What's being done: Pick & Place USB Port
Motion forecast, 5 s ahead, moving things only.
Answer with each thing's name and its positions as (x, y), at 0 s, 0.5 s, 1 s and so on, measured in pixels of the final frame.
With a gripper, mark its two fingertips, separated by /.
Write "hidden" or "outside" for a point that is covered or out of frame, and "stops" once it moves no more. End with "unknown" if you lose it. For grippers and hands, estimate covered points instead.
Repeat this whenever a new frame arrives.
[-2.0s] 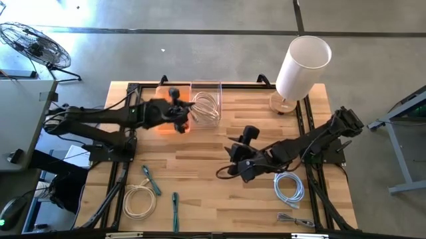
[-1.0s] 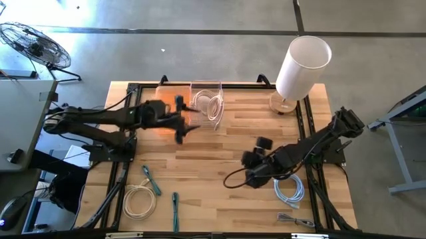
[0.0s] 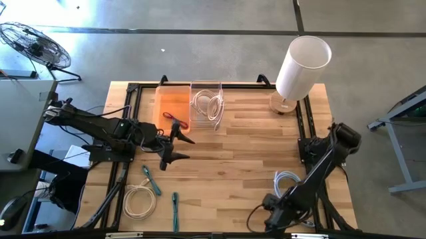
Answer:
robot's left gripper: (194, 143)/(190, 156) (194, 143)/(190, 157) (194, 144)/(189, 157) (194, 144)/(189, 157) (193, 146)/(188, 160) (193, 146)/(188, 160) (193, 146)/(188, 159) (195, 160)/(186, 173) (198, 172)/(187, 183) (196, 176)/(185, 186) (196, 176)/(186, 186)
robot's right gripper: (281, 227)/(284, 220) (288, 226)/(291, 219) (285, 222)/(288, 216) (280, 221)/(283, 215) (281, 219)/(282, 217) (274, 215)/(274, 215) (244, 198)/(244, 197) (213, 197)/(213, 197) (194, 202)/(194, 202) (188, 193)/(188, 193) (193, 200)/(193, 200)

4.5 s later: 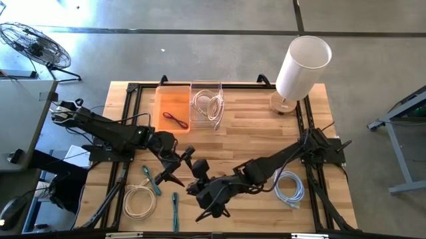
grey bundled USB cable: hidden hidden hidden hidden hidden hidden (187, 176) (189, 150) (171, 123) (163, 105) (167, 108)
robot's left gripper: (196, 176)/(185, 186) (196, 176)/(186, 186) (195, 182)/(184, 191) (194, 190)/(182, 198) (195, 189)/(187, 195) (194, 188)/(193, 189) (198, 180)/(197, 180) (199, 148)/(199, 149) (177, 121)/(177, 122) (169, 99)/(170, 100) (169, 95)/(171, 101)
robot's right gripper: (188, 193)/(188, 193) (193, 200)/(193, 199) (191, 198)/(190, 197) (186, 196)/(185, 196) (183, 190)/(183, 190) (187, 187)/(186, 184) (209, 163)/(212, 156) (231, 181)/(235, 174) (234, 176)/(237, 169) (232, 171)/(235, 165) (232, 172)/(235, 165)

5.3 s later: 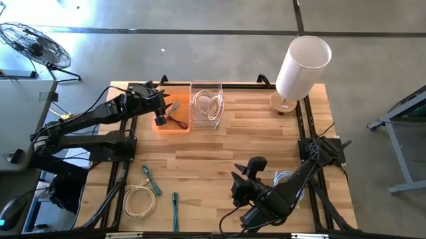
light blue coiled cable: (289, 189) (289, 189) (289, 189) (289, 189) (289, 189) (293, 187) (282, 175) (235, 167) (202, 166) (192, 165) (190, 167)
robot's left gripper: (170, 95)/(172, 102) (176, 112)/(176, 119) (174, 116)/(174, 124) (175, 117)/(175, 124) (175, 119)/(175, 126) (176, 123)/(175, 130) (179, 139)/(175, 146) (186, 140)/(183, 149) (186, 144)/(183, 153) (184, 153)/(180, 161) (184, 157)/(180, 163)
robot's right gripper: (233, 171)/(235, 164) (240, 170)/(244, 163) (274, 173)/(278, 168) (278, 184)/(282, 179) (278, 196)/(283, 192) (279, 195)/(284, 190) (276, 183)/(277, 182) (234, 179)/(234, 178) (208, 183)/(208, 182) (198, 180)/(198, 180) (195, 177)/(195, 176)

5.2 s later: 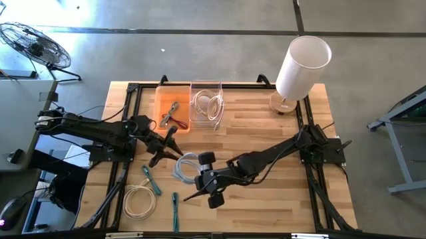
light blue coiled cable: (189, 168) (189, 168) (192, 165) (194, 162) (196, 162) (192, 169) (184, 168) (185, 164) (191, 153) (202, 114) (206, 100)
robot's left gripper: (183, 158)/(181, 162) (182, 159)/(182, 160) (185, 156)/(185, 156) (186, 153)/(186, 153) (187, 152)/(184, 157) (186, 156)/(180, 166) (186, 166)/(180, 175) (189, 165)/(188, 166) (192, 159)/(191, 159) (204, 112)/(204, 113) (210, 96)/(210, 96)
robot's right gripper: (194, 177)/(194, 176) (193, 177)/(193, 176) (195, 176)/(195, 176) (200, 175)/(200, 175) (201, 177)/(201, 176) (197, 180)/(197, 180) (193, 178)/(193, 178) (194, 179)/(193, 175) (223, 154)/(226, 145) (234, 151)/(239, 144) (244, 154)/(248, 148)

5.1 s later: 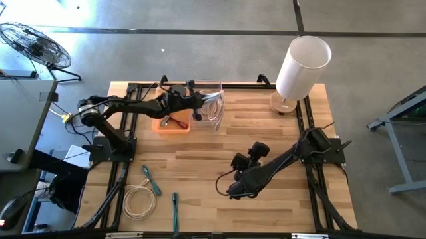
robot's left gripper: (210, 96)/(211, 98) (212, 93)/(213, 100) (212, 93)/(212, 103) (213, 96)/(213, 106) (212, 92)/(214, 102) (215, 96)/(215, 106) (213, 99)/(213, 110) (216, 98)/(215, 113) (218, 88)/(218, 104) (206, 89)/(211, 102) (208, 88)/(216, 97)
robot's right gripper: (245, 155)/(250, 148) (246, 156)/(250, 149) (246, 158)/(250, 151) (246, 161)/(250, 154) (246, 163)/(250, 156) (247, 165)/(250, 158) (247, 165)/(250, 160) (247, 166)/(249, 161) (247, 167)/(250, 162) stops

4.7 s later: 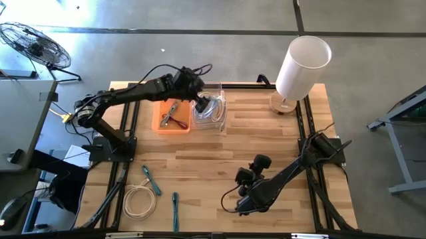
robot's left gripper: (202, 90)/(210, 101) (210, 87)/(216, 98) (193, 125)/(188, 143) (168, 143)/(163, 161) (173, 151)/(169, 169) (173, 154)/(168, 172) (183, 161)/(176, 177) (201, 168)/(196, 187) (192, 197)/(179, 211) (176, 194)/(161, 203) (179, 198)/(164, 205)
robot's right gripper: (247, 168)/(250, 163) (248, 170)/(250, 165) (247, 170)/(249, 164) (244, 167)/(246, 162) (245, 170)/(247, 165) (245, 172)/(247, 167) (244, 176)/(246, 170) (240, 179)/(242, 174) (239, 182)/(241, 177) (237, 186)/(239, 180) (227, 198)/(229, 192)

